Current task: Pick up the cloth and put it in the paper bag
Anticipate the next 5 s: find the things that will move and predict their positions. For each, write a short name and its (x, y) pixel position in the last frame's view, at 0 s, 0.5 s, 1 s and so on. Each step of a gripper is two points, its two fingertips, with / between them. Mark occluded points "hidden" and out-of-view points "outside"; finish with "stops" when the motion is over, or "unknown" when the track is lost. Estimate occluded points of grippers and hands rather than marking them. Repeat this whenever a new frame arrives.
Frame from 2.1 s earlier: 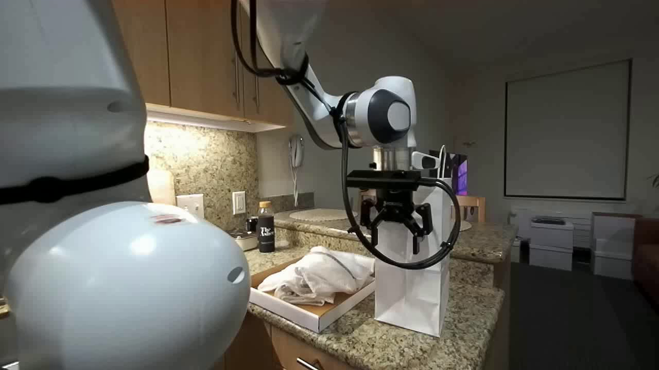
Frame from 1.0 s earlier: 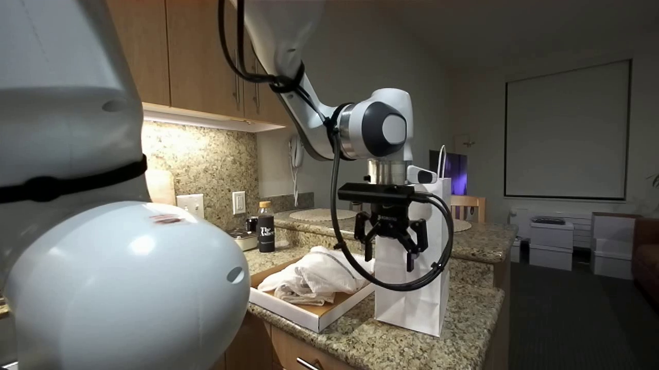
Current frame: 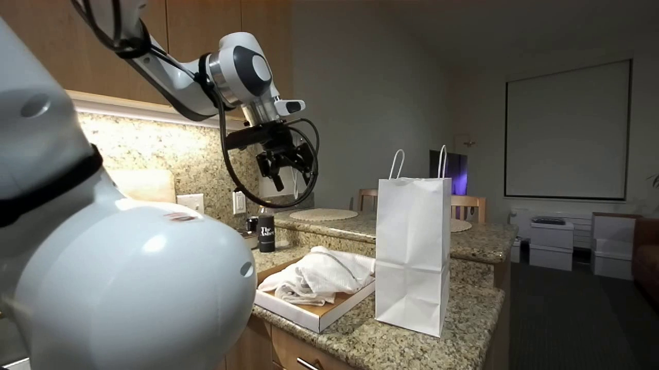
gripper: (310, 187)/(283, 190) (326, 208)/(300, 211) (332, 231)/(307, 237) (337, 252)/(312, 256) (339, 259)/(319, 260) (330, 262)/(322, 263) (323, 261)/(320, 261) (315, 227)/(313, 226) (316, 219)/(309, 219) (331, 256)/(311, 256) (330, 257)/(305, 257)

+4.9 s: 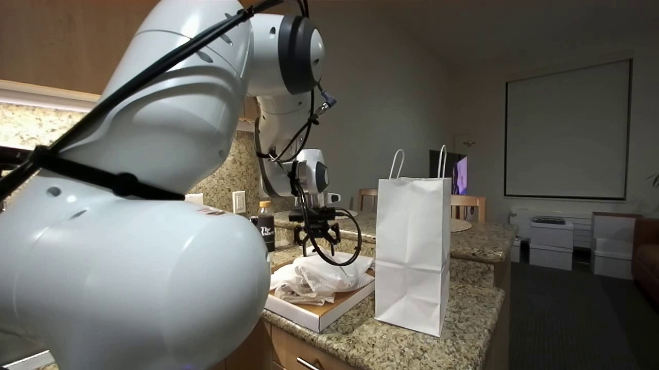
white textured cloth: (329, 270) (328, 273) (324, 270) (319, 263) (313, 244) (304, 215) (308, 178) (330, 132) (358, 99) (396, 88) (422, 92)
gripper: (332, 254)/(307, 255) (328, 276)/(304, 275) (317, 276)/(305, 274) (304, 262)/(303, 262) (301, 231)/(298, 230) (291, 186)/(289, 185) (294, 140)/(292, 139) (316, 91)/(313, 90) (340, 52)/(337, 51) (375, 38)/(372, 38) (404, 59)/(401, 59)

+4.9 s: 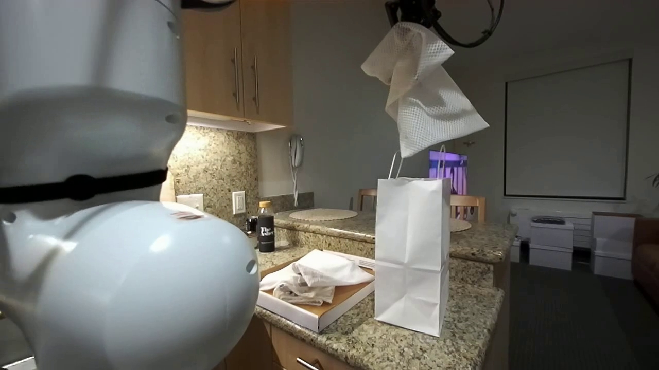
white textured cloth: (423, 90) (417, 99) (416, 111) (408, 91) (402, 82) (407, 114) (408, 127) (408, 140) (396, 161) stops
gripper: (402, 55)/(400, 55) (400, 67)/(398, 67) (400, 80)/(398, 79) (394, 62)/(392, 62) (386, 40)/(385, 40) (397, 88)/(396, 88) (398, 104)/(397, 103) (403, 105)/(401, 103) (409, 100)/(401, 96) (414, 100)/(401, 92) (417, 83)/(403, 77)

